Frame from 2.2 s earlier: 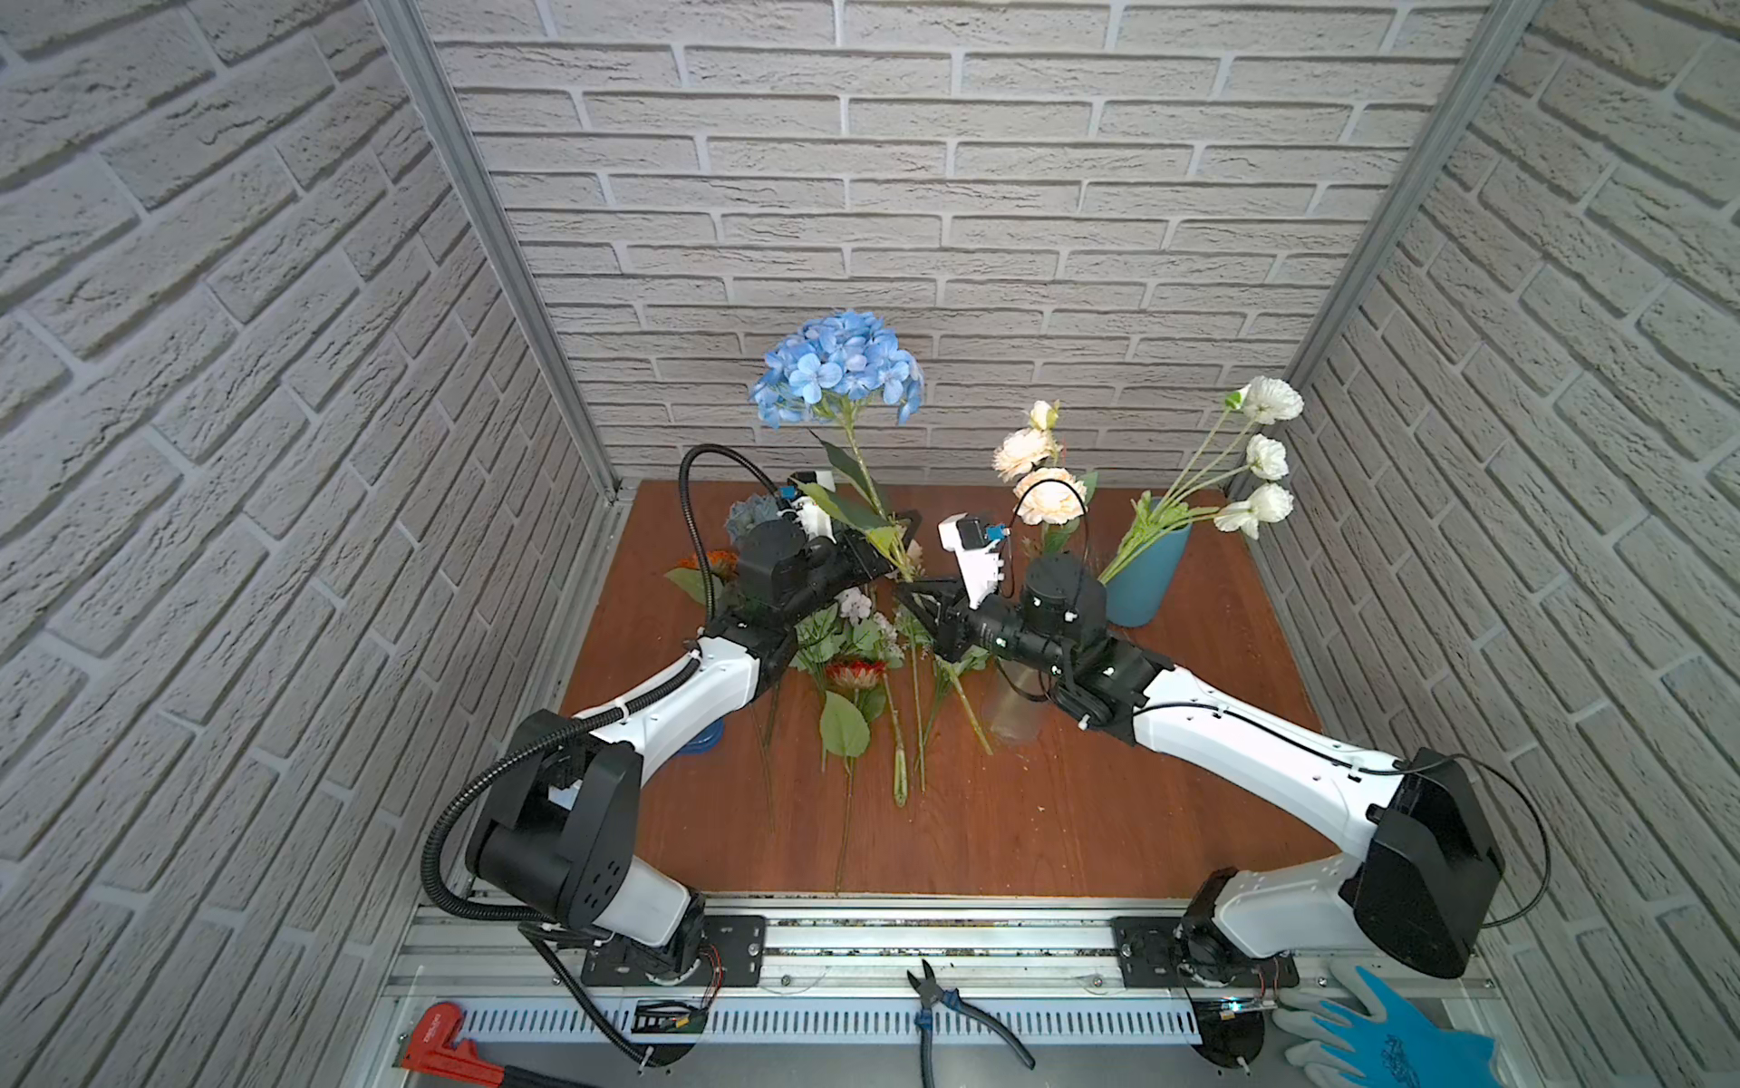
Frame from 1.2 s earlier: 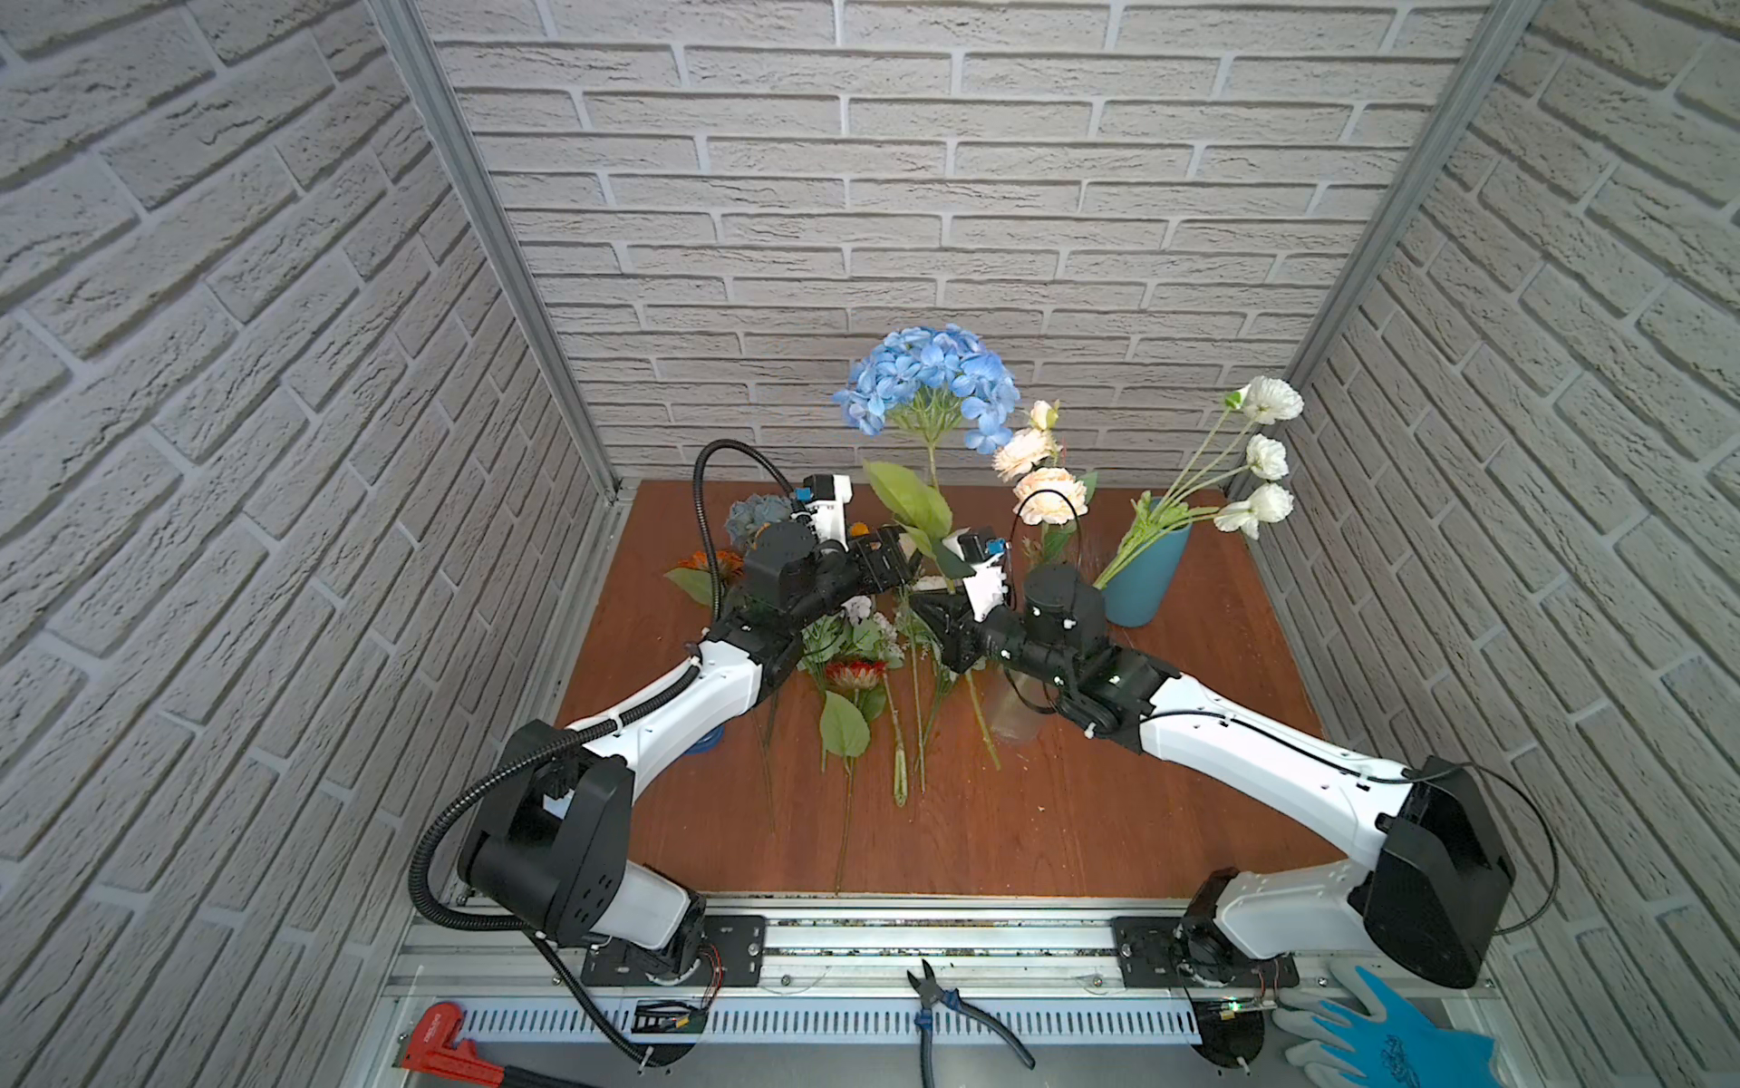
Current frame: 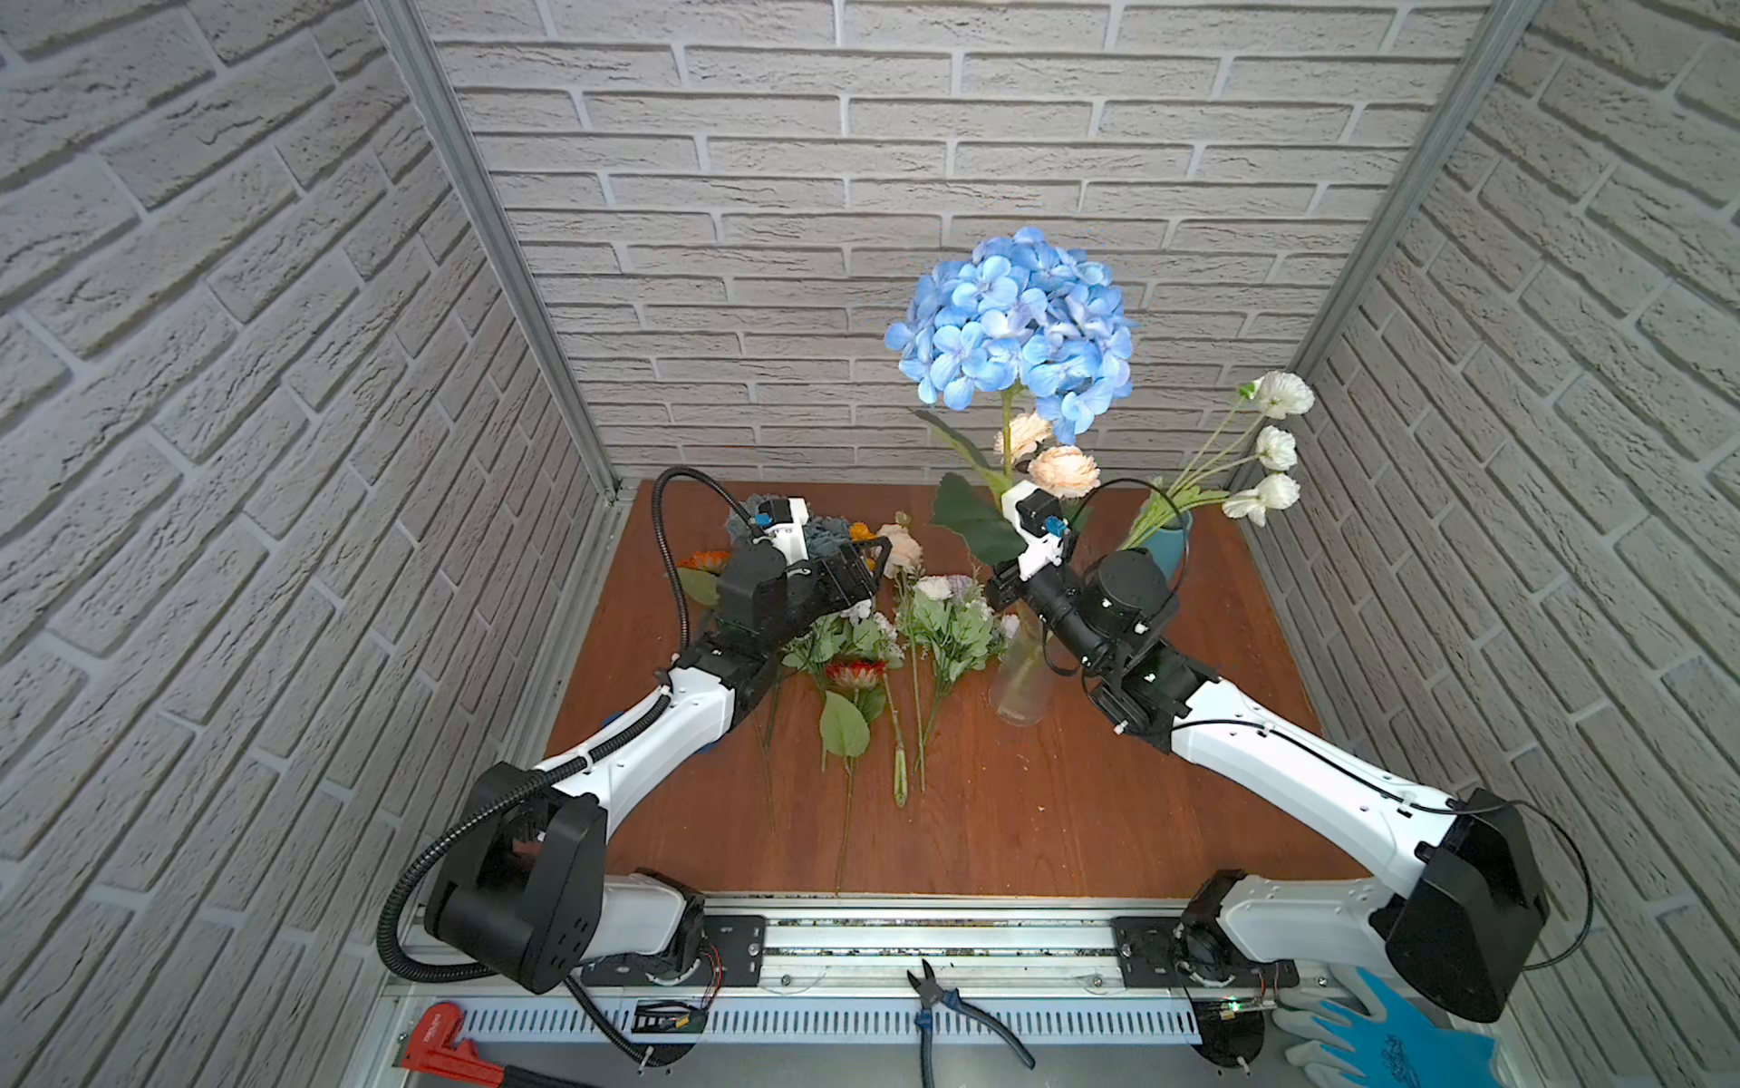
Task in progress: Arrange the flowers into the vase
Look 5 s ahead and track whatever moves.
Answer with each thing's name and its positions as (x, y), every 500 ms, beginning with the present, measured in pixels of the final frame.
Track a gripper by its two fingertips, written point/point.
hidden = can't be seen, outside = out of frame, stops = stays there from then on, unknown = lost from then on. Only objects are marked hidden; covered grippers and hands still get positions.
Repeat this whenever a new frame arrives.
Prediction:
blue hydrangea stem: (1011, 389) (1032, 377) (1057, 376) (1048, 436) (1057, 504) (1026, 514) (995, 495) stops
white ranunculus stem: (1213, 490) (1205, 477) (1210, 481) (1210, 479) (1210, 481) (1231, 499) (1267, 528) stops
peach peony stem: (1044, 500) (1049, 500) (1049, 500) (1049, 500) (1049, 500) (1074, 503) (1115, 506) stops
robot's left gripper: (848, 562)/(887, 542) (846, 565)/(887, 545) (848, 572)/(889, 551) (849, 569)/(890, 549) (856, 570)/(898, 550) (860, 571)/(901, 552) (856, 571)/(899, 552) (790, 567)/(832, 542) (764, 595)/(806, 565) (741, 617)/(782, 585) (729, 629)/(769, 594)
robot's right gripper: (971, 506)/(974, 504) (970, 500)/(973, 498) (997, 472)/(1000, 470) (993, 546)/(996, 544) (1009, 578)/(1023, 572) (1010, 612)/(1063, 589) (1013, 619)/(1063, 591) (984, 654)/(1026, 626) (942, 683)/(973, 670) (890, 666)/(915, 661) (900, 678)/(915, 675)

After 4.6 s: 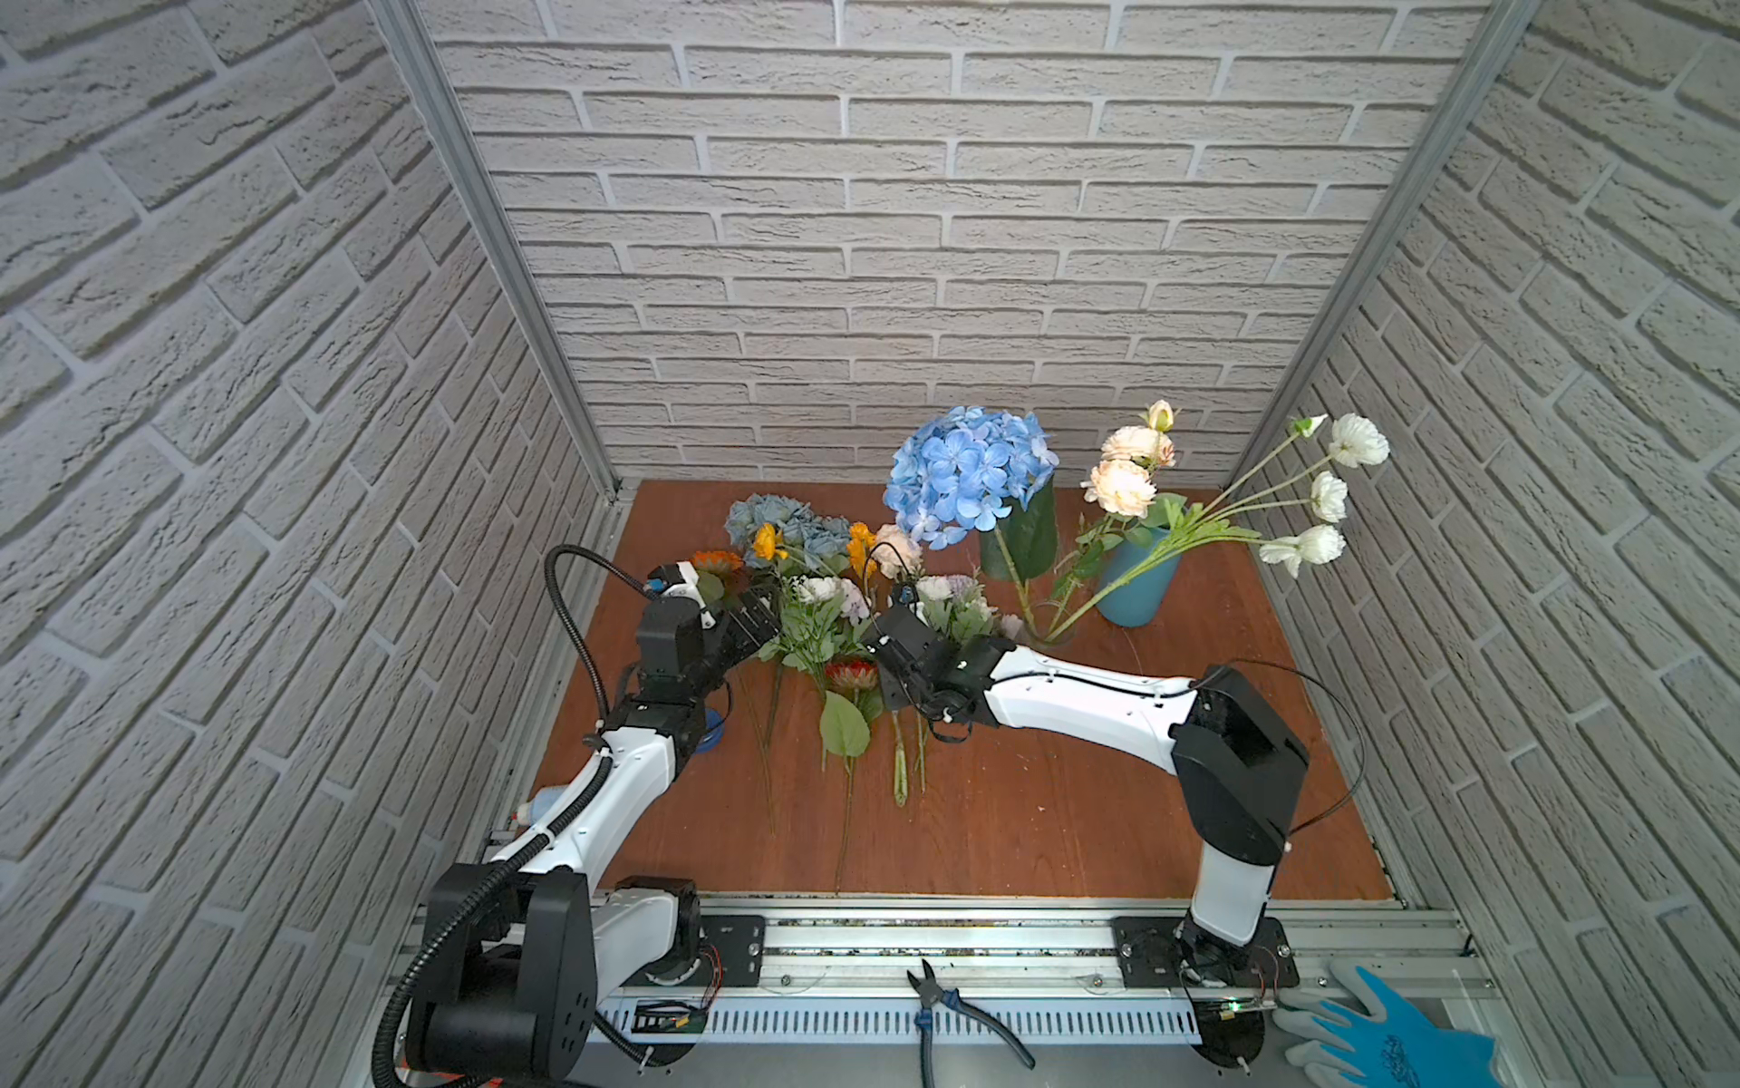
blue hydrangea stem: (984, 503) (984, 503) (984, 503) (984, 503) (984, 503) (984, 503) (991, 499) (1015, 483) (1012, 473) stops
peach peony stem: (905, 604) (905, 604) (907, 603) (910, 601) (904, 595) (894, 580) (873, 558) (807, 515) (760, 497) (783, 414) (902, 334)
robot's left gripper: (735, 624)/(775, 590) (730, 628)/(769, 594) (734, 629)/(771, 594) (734, 629)/(772, 593) (733, 628)/(770, 593) (733, 628)/(770, 593) (739, 619)/(774, 585) (739, 621)/(772, 586) (745, 620)/(778, 585) (775, 596)/(811, 565) (814, 580)/(855, 557)
robot's right gripper: (889, 665)/(911, 661) (905, 678)/(920, 675) (914, 676)/(927, 674) (917, 673)/(923, 672) (918, 671)/(920, 671) (919, 654)/(921, 654) (899, 639)/(901, 639) (865, 606)/(866, 605) (836, 621)/(837, 620) (879, 571)/(881, 569) (1005, 518)/(1007, 516)

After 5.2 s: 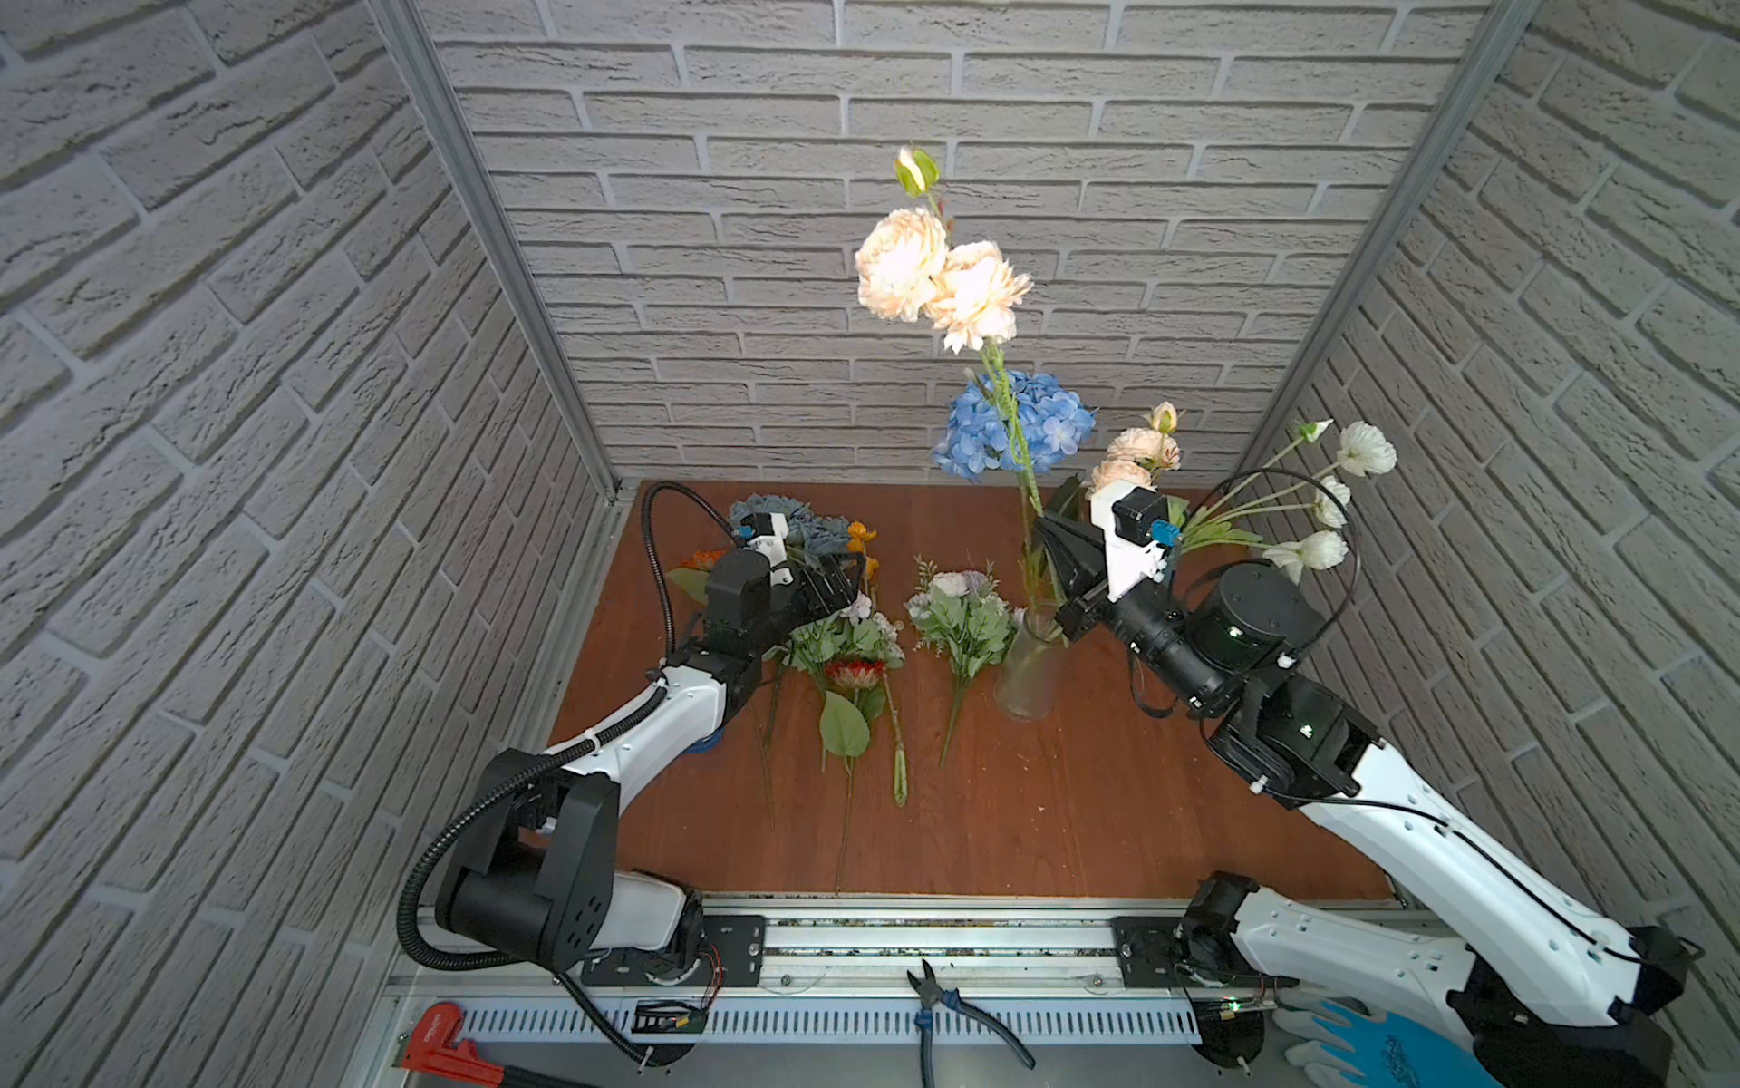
peach peony stem: (968, 337) (983, 362) (1006, 406) (1013, 457) (989, 543) (982, 568) stops
robot's left gripper: (824, 580)/(865, 558) (835, 582)/(877, 562) (843, 579)/(886, 560) (856, 574)/(899, 557) (863, 577)/(906, 560) (866, 575)/(909, 559) (788, 563)/(834, 538) (749, 597)/(793, 564) (751, 621)/(794, 587) stops
robot's right gripper: (1035, 517)/(1037, 515) (1034, 507)/(1036, 506) (1039, 541)/(1041, 540) (1038, 582)/(1040, 581) (1042, 601)/(1056, 593) (1039, 603)/(1059, 590) (1032, 630)/(1057, 614) (946, 695)/(967, 681) (886, 681)/(904, 676) (883, 692)/(901, 687) (885, 700)/(888, 699)

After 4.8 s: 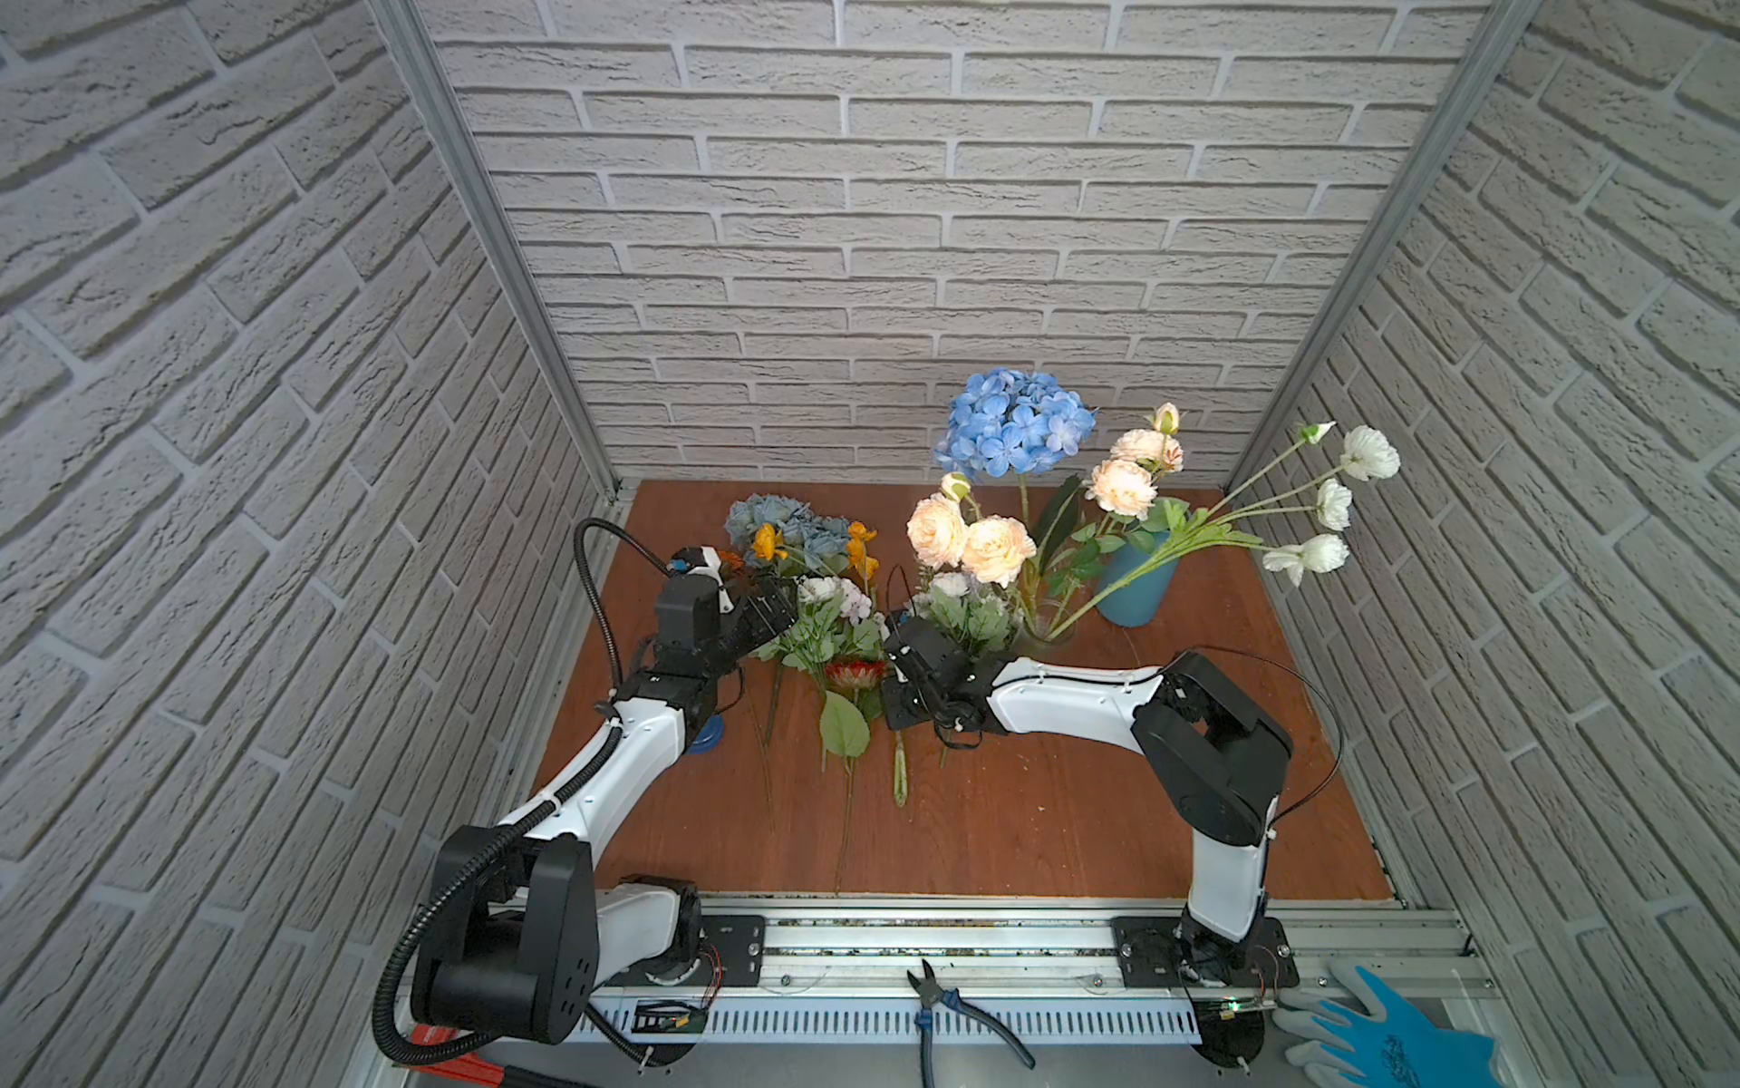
peach peony stem: (982, 563) (982, 562) (987, 558) (990, 561) (990, 562) (990, 563) (1002, 563) (1030, 566) (1047, 571) hidden (978, 538)
orange poppy stem: (848, 615) (845, 609) (840, 549) (787, 500) (779, 494) (770, 491) (744, 467) (745, 413) (861, 413) (1015, 449) (1041, 449)
robot's left gripper: (751, 616)/(794, 584) (751, 616)/(794, 584) (768, 595)/(806, 568) (824, 546)/(842, 534) (857, 552)/(866, 547) (860, 553)/(861, 553) (852, 548)/(853, 547) (860, 487)/(862, 488) (1026, 544)/(1028, 547) (1084, 551)/(1086, 553) (1104, 517)/(1106, 519)
robot's right gripper: (879, 698)/(895, 694) (893, 698)/(895, 698) (896, 649)/(898, 648) (860, 622)/(862, 621) (856, 614)/(858, 613) (863, 608)/(865, 607) (848, 620)/(882, 595) (911, 623)/(966, 577) (1013, 645)/(1079, 618) (1088, 632)/(1165, 627) (1108, 627)/(1185, 628)

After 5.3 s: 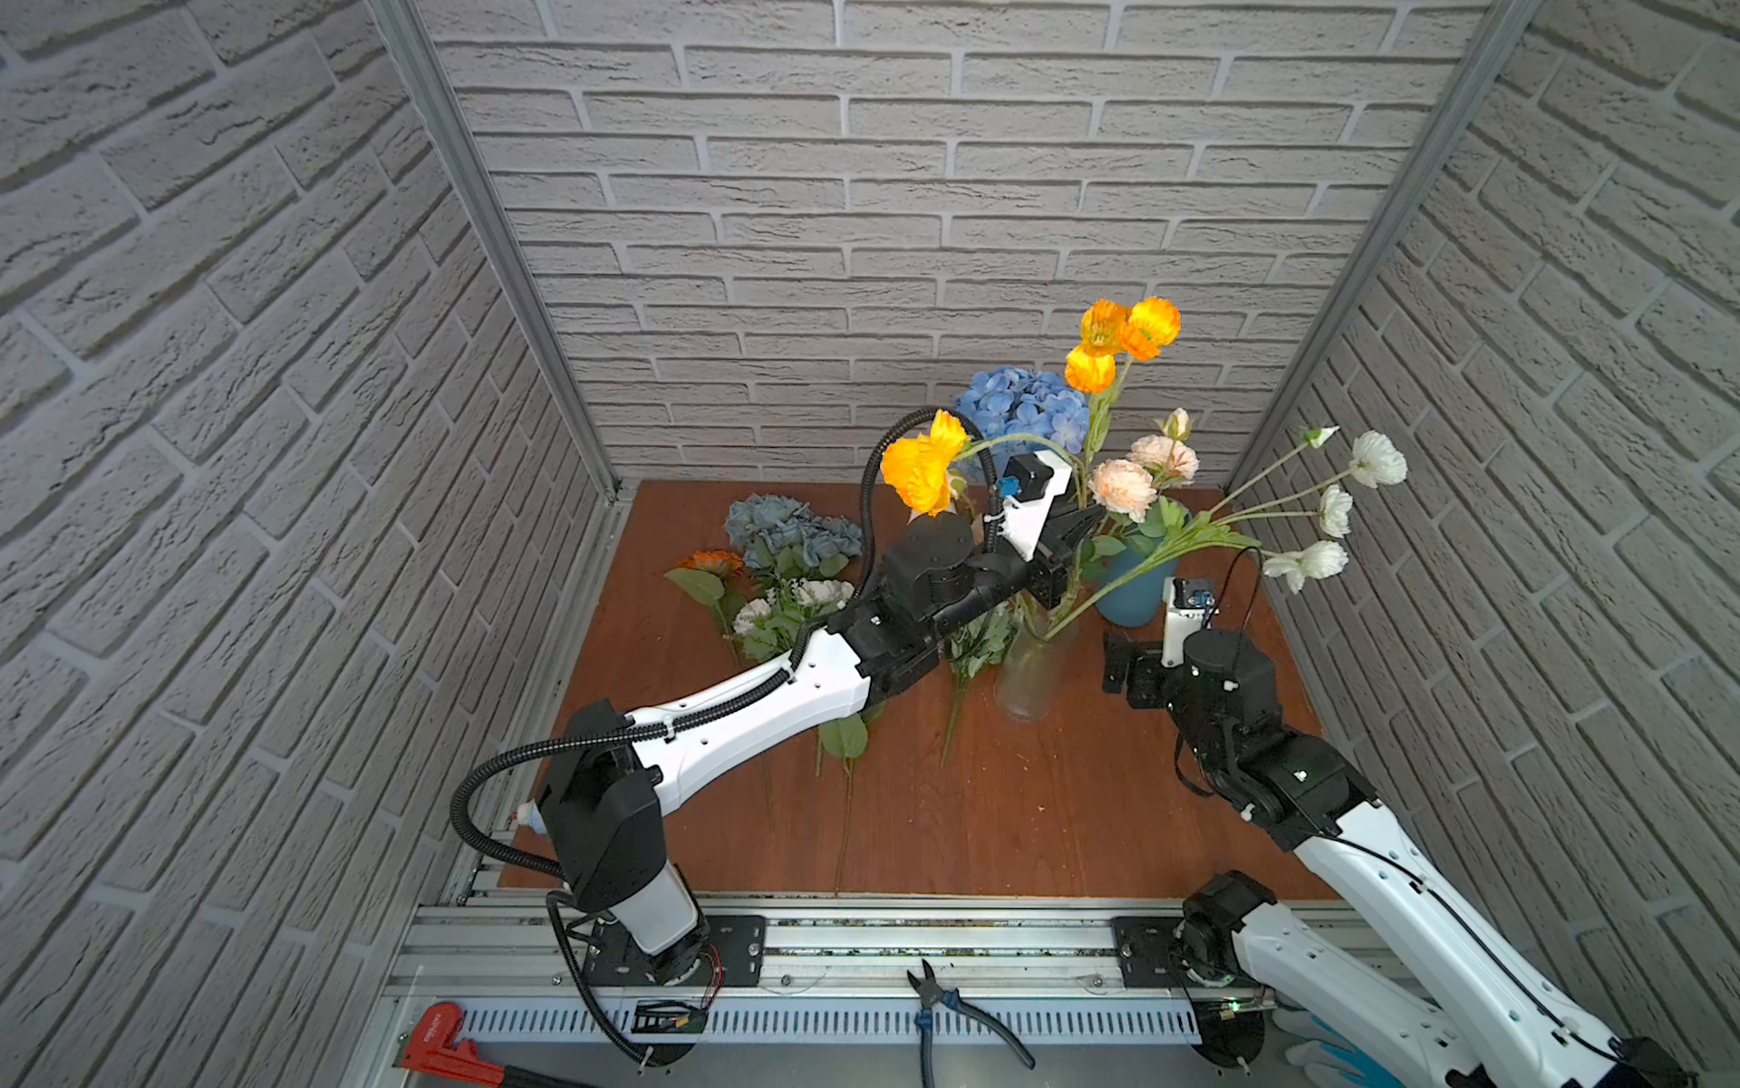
orange poppy stem: (1049, 449) (1065, 499) (1074, 523) (1068, 535) (1069, 538) (1093, 515) stops
white ranunculus stem: (1267, 530) (1267, 532) (1269, 540) (1274, 553) (1279, 565) stops
robot's left gripper: (1102, 510)/(1105, 512) (1092, 557)/(1094, 559) (1051, 571)/(1115, 608) (1045, 593)/(1108, 631) (1004, 634)/(1062, 681) (868, 628)/(931, 647) (749, 615)/(809, 597) (716, 660)/(759, 631) (767, 683)/(803, 662) (799, 673)/(832, 655) (800, 664)/(825, 650)
robot's right gripper: (1107, 630)/(1184, 630) (1105, 628)/(1182, 626) (1105, 628)/(1182, 626) (1111, 622)/(1187, 624) (1085, 635)/(1151, 629) (1048, 679)/(1094, 673) (949, 721)/(993, 701) (885, 681)/(927, 664) stops

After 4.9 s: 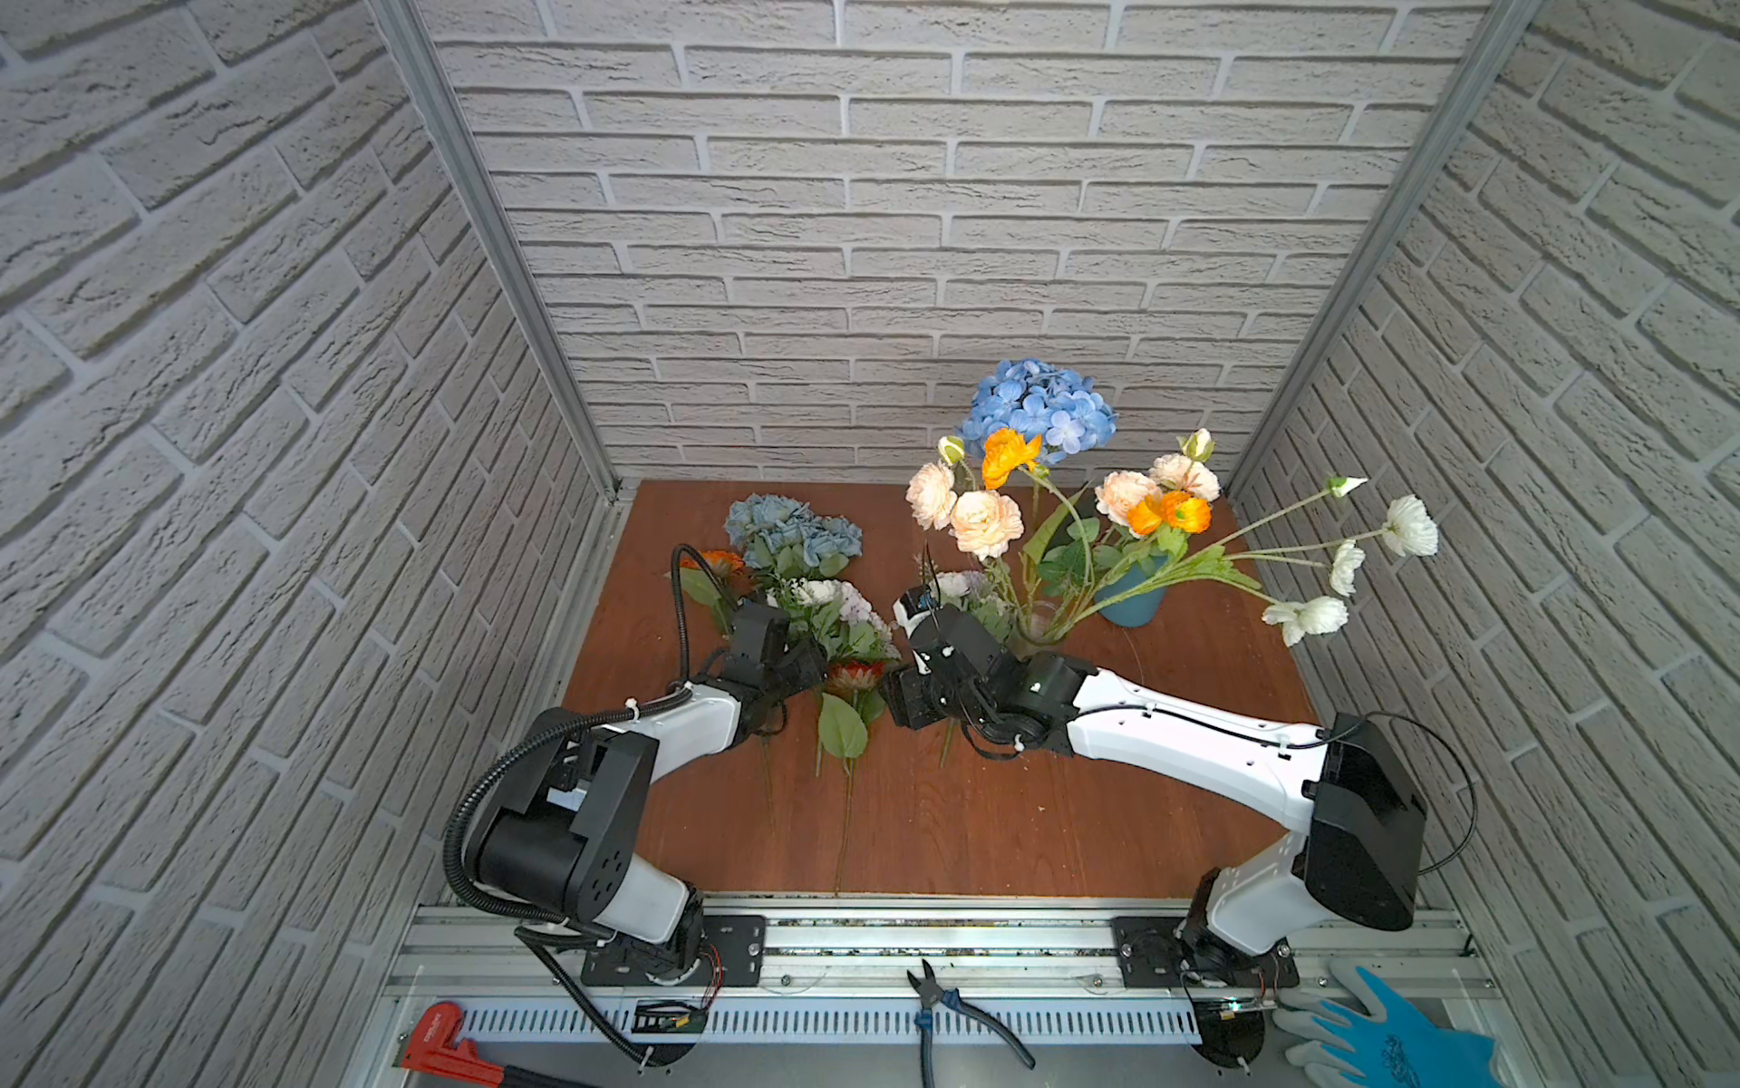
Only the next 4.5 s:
white and lilac bouquet: (821, 639) (816, 631) (802, 608) (797, 569) (801, 541) (808, 528) (815, 515) (818, 514) (820, 512) (823, 493)
robot's left gripper: (797, 668)/(826, 651) (808, 649)/(812, 647) (788, 627)/(788, 627) (788, 585)/(788, 585) (811, 551)/(811, 551) (822, 545)/(822, 545) (829, 548)/(829, 548) (834, 548)/(834, 548) (825, 550)/(845, 552) (795, 608)/(835, 596)
robot's right gripper: (876, 685)/(915, 671) (879, 680)/(918, 666) (883, 677)/(923, 663) (881, 668)/(920, 652) (832, 627)/(871, 608) (817, 616)/(847, 604) (827, 600)/(834, 597) (821, 598)/(835, 593) (826, 593)/(829, 591) (852, 573)/(855, 571)

